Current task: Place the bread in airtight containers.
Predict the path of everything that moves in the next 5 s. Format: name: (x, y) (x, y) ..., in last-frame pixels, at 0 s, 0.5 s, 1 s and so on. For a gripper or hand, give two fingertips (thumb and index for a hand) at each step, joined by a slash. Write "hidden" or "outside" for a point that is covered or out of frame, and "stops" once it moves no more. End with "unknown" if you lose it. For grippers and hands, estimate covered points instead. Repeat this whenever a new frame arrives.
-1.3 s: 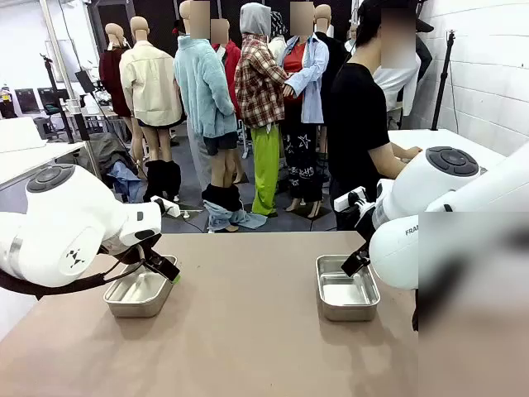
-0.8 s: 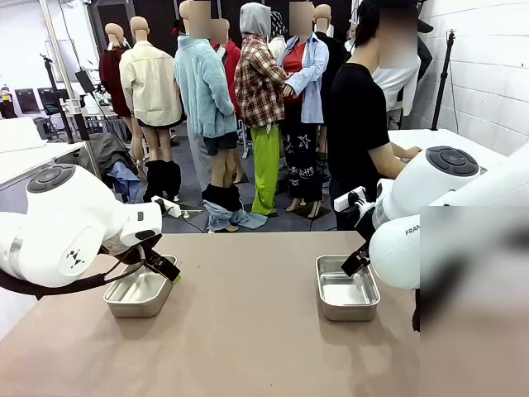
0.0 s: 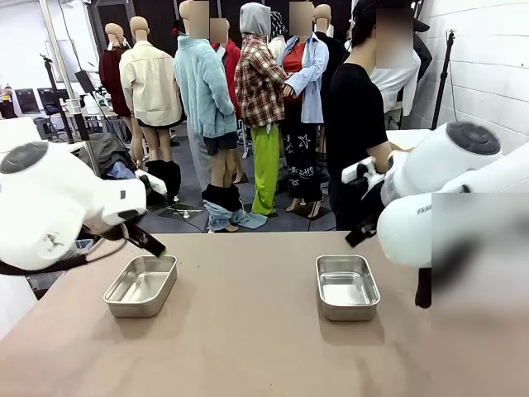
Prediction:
metal baking tray: hidden hidden hidden (420, 158) (400, 162) (354, 171) (306, 184) (280, 199) (269, 204) (262, 208) (261, 213)
golden croissant: hidden hidden hidden (415, 148) (404, 153) (369, 163) (331, 179) (311, 195) (304, 199) (297, 201) (295, 206)
golden croissant: hidden hidden hidden (414, 156) (390, 160) (342, 169) (292, 181) (266, 194) (254, 199) (245, 203) (243, 209)
metal tongs: hidden hidden hidden (424, 163) (385, 166) (324, 171) (264, 179) (233, 190) (218, 196) (207, 203) (205, 208)
hand on the left: (421, 170)/(417, 176) (420, 169)/(416, 176) (419, 168)/(414, 175) (410, 168)/(404, 175) (369, 169)/(362, 175) (307, 171)/(301, 177) (254, 176)/(248, 182) (230, 185)/(223, 189) (213, 192)/(207, 196) (198, 199)/(191, 204) (195, 206)/(187, 210)
hand on the right: (412, 149)/(417, 153) (410, 146)/(415, 148) (407, 144)/(413, 144) (404, 142)/(411, 141) (399, 146)/(409, 148) (377, 159)/(387, 160) (350, 177)/(359, 180) (339, 194)/(348, 198) (333, 197)/(344, 200) (324, 198)/(336, 199) (323, 201)/(335, 203)
robot's left gripper: (162, 251)/(136, 234) (93, 224)/(63, 208) (79, 233)/(51, 216) (77, 230)/(48, 213) stops
robot's right gripper: (381, 222)/(353, 239) (514, 164)/(471, 178) outside outside stops

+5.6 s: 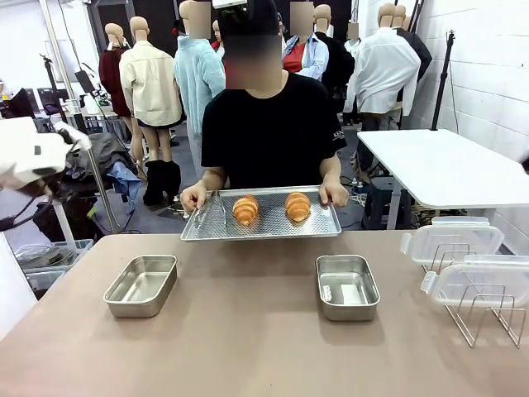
metal baking tray: (264, 213) (279, 208) (284, 205) (285, 202) (284, 202) (284, 202) (285, 203) (286, 202) (286, 200) stops
golden croissant: (298, 206) (312, 202) (319, 199) (318, 197) (317, 196) (317, 197) (318, 198) (319, 196) (318, 194) (316, 192) (314, 194)
golden croissant: (246, 209) (261, 203) (268, 200) (268, 197) (267, 197) (268, 199) (268, 199) (269, 198) (268, 197) (266, 195) (264, 196)
metal tongs: (210, 208) (226, 200) (234, 197) (235, 196) (233, 196) (234, 197) (235, 197) (236, 196) (236, 195) (233, 193) (231, 192)
hand on the left: (199, 206)/(192, 210) (215, 198)/(207, 203) (222, 196)/(215, 199) (222, 194)/(215, 197) (222, 194)/(214, 197) (222, 195)/(215, 198) (223, 196)/(216, 199) (224, 196)/(217, 199) (223, 194)/(216, 197) (229, 186)/(216, 191) (241, 182)/(219, 188)
hand on the right: (324, 201)/(336, 203) (341, 197)/(350, 201) (349, 193)/(357, 199) (347, 191)/(355, 197) (346, 192)/(354, 197) (346, 193)/(354, 198) (347, 192)/(355, 197) (347, 191)/(355, 196) stops
robot's left gripper: (91, 213)/(63, 194) (103, 189)/(74, 169) (111, 234)/(86, 218) (121, 245)/(96, 232) (131, 266)/(105, 255) (145, 277)/(119, 272) (148, 287)/(122, 283) (144, 287)/(130, 285) (135, 288)/(133, 288) stops
robot's right gripper: outside (461, 129)/(420, 147) (440, 207)/(401, 219) (425, 224)/(386, 232) (395, 249)/(359, 256) (381, 274)/(348, 281) (381, 287)/(349, 293) (373, 291)/(356, 294) (365, 292)/(363, 293) stops

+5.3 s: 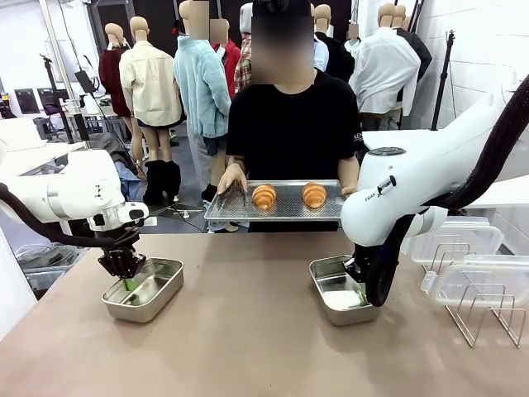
stainless steel container: (144, 289) (140, 266) (136, 243) stops
stainless steel container: (345, 290) (349, 261) (353, 231) stops
metal baking tray: (282, 201) (282, 204) (282, 207) (282, 211) (282, 214) (281, 215) (284, 217) (289, 218) (291, 219) stops
golden croissant: (313, 195) (314, 198) (314, 201) (315, 204) (314, 206) (312, 206) (315, 190) (325, 193) (340, 212) (351, 226) (350, 228)
golden croissant: (264, 197) (264, 200) (264, 204) (265, 208) (265, 211) (263, 213) (266, 215) (271, 217) (274, 217) stops
metal tongs: (231, 192) (232, 191) (232, 190) (247, 189) (269, 188) (293, 186) (297, 180) (307, 180) (323, 190) (327, 192) (298, 163)
hand on the left: (246, 190)/(221, 193) (244, 189)/(222, 192) (243, 188)/(223, 191) (255, 183)/(238, 192) (272, 178)/(261, 191) (291, 175)/(288, 185) (289, 169)/(289, 182) (299, 167)/(295, 182) (317, 176)/(309, 188) (324, 179)/(316, 189) (293, 156)/(283, 162)
robot's left gripper: (133, 290)/(132, 290) (132, 256)/(131, 256) (119, 238)/(118, 238) stops
robot's right gripper: (366, 292)/(365, 293) (372, 252)/(370, 252) (378, 232)/(376, 232) stops

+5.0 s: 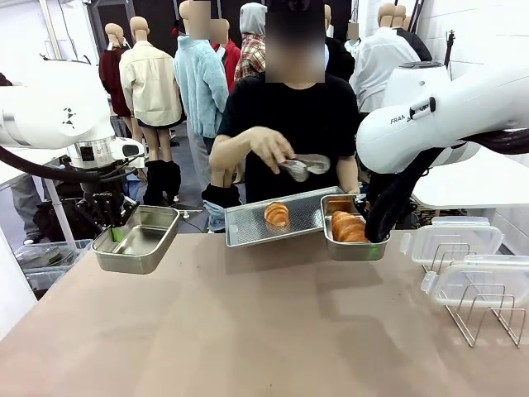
stainless steel container: (354, 227) (354, 227) (354, 227) (351, 237) (348, 246) (345, 255) (343, 273) (342, 280) stops
metal baking tray: (293, 216) (283, 219) (265, 218) (270, 216) (274, 215) (279, 214) stops
golden croissant: (350, 228) (350, 228) (350, 228) (348, 237) (345, 246) (342, 256) (340, 273) (339, 280) stops
golden croissant: (277, 214) (265, 218) (250, 215) (254, 214) (258, 212) (262, 211) stops
metal tongs: (298, 163) (275, 184) (261, 184) (270, 185) (278, 185) (287, 185) (287, 186) (290, 186) (290, 182) (288, 180) (287, 179)
hand on the left: (293, 156)/(283, 162) (274, 181)/(269, 191) (260, 181)/(255, 191) (267, 181)/(262, 191) (275, 181)/(270, 191) (283, 180)/(278, 190) (282, 181)/(278, 191) (283, 179)/(278, 191) (282, 176)/(276, 189) stops
hand on the right: (350, 195)/(358, 199) (341, 200)/(350, 205) (326, 201)/(334, 205) (330, 202)/(339, 206) (334, 203)/(343, 207) (339, 203)/(348, 208) stops
robot's right gripper: (377, 234)/(376, 234) (377, 234)/(376, 234) (377, 234)/(376, 234) (377, 234)/(376, 234) (377, 235)/(376, 235) (368, 262)/(366, 262) (365, 281)/(364, 281) (364, 284)/(361, 284) (372, 279)/(353, 279) (383, 264)/(347, 265) (384, 259)/(348, 260)

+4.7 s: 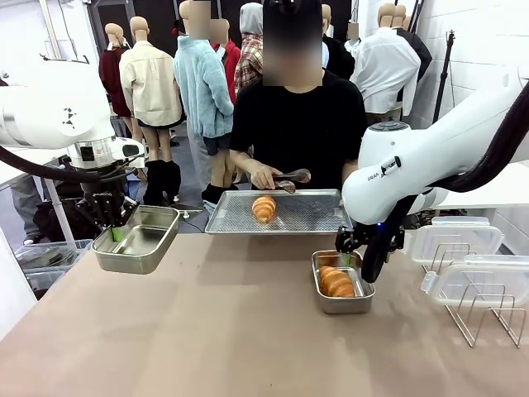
metal baking tray: (280, 212) (279, 211) (279, 211) (282, 213) (285, 215) (287, 218) (286, 221) (285, 219) stops
golden croissant: (264, 208) (263, 208) (264, 208) (266, 210) (269, 213) (270, 216) (270, 219) (267, 212) (266, 198) (223, 169) (160, 194)
metal tongs: (287, 179) (288, 179) (286, 179) (277, 185) (269, 191) (263, 196) (262, 198) (259, 194) (258, 185) (218, 162) (164, 181)
hand on the left: (281, 173)/(274, 186) (281, 174)/(274, 187) (279, 173)/(272, 186) (274, 178)/(264, 190) (268, 182)/(255, 193) (264, 187)/(251, 196) (262, 188)/(251, 198) (259, 185)/(249, 194) (257, 176)/(249, 188) (218, 153)/(206, 167) (179, 173)/(157, 178)
robot's right gripper: (383, 262)/(347, 262) (384, 258)/(348, 259) (415, 213)/(386, 230) (436, 201)/(414, 222) (436, 201)/(415, 222) (435, 201)/(416, 222) (436, 200)/(418, 222) (464, 190)/(472, 215) (467, 193)/(482, 217) stops

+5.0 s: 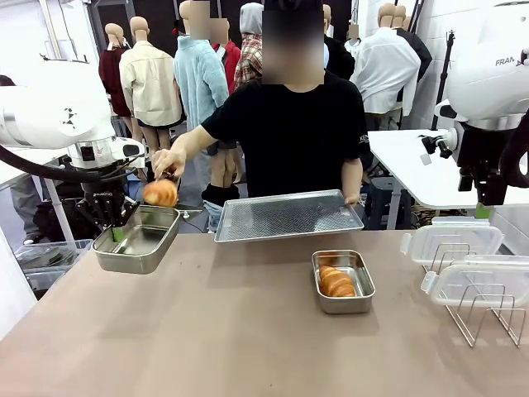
stainless steel container: (136, 240) (136, 240) (136, 240) (136, 240) (136, 240) (136, 240) (137, 242) (147, 258) (159, 279) (164, 289) (164, 289)
metal baking tray: (286, 216) (284, 216) (284, 215) (276, 215) (264, 216) (257, 216) (257, 216) (265, 214) stops
golden croissant: (160, 194) (146, 237) (146, 239) (146, 241) (146, 241) (146, 241) (147, 243) (156, 258) (168, 279) (173, 289) (173, 289)
metal tongs: (164, 181) (157, 203) (176, 177) (199, 177) (224, 195) (232, 201) (233, 203) (241, 206) (247, 209) (244, 211) (244, 212)
hand on the left: (179, 173)/(157, 178) (169, 192)/(148, 194) (190, 167)/(169, 176) (209, 169)/(191, 180) (226, 188)/(213, 198) (231, 195)/(220, 205) (232, 196)/(220, 206) (241, 195)/(227, 206) (231, 199)/(219, 208) (207, 208)/(201, 212) (209, 216)/(202, 218)
hand on the right: (345, 201)/(355, 204) (345, 201)/(354, 204) (343, 202)/(353, 205) (336, 202)/(345, 205) (324, 202)/(332, 206) (316, 203)/(325, 206) (317, 202)/(326, 206) (325, 201)/(334, 206) (330, 202)/(339, 206) (326, 205)/(335, 208) (326, 203)/(334, 207)
robot's left gripper: (120, 240)/(119, 240) (120, 240)/(119, 240) (120, 241)/(119, 240) (120, 241)/(119, 240) (120, 241)/(119, 240) (120, 241)/(119, 240) (120, 241)/(119, 241) (131, 263)/(130, 263) (146, 283)/(145, 283) (149, 292)/(148, 292) (154, 281)/(138, 281)

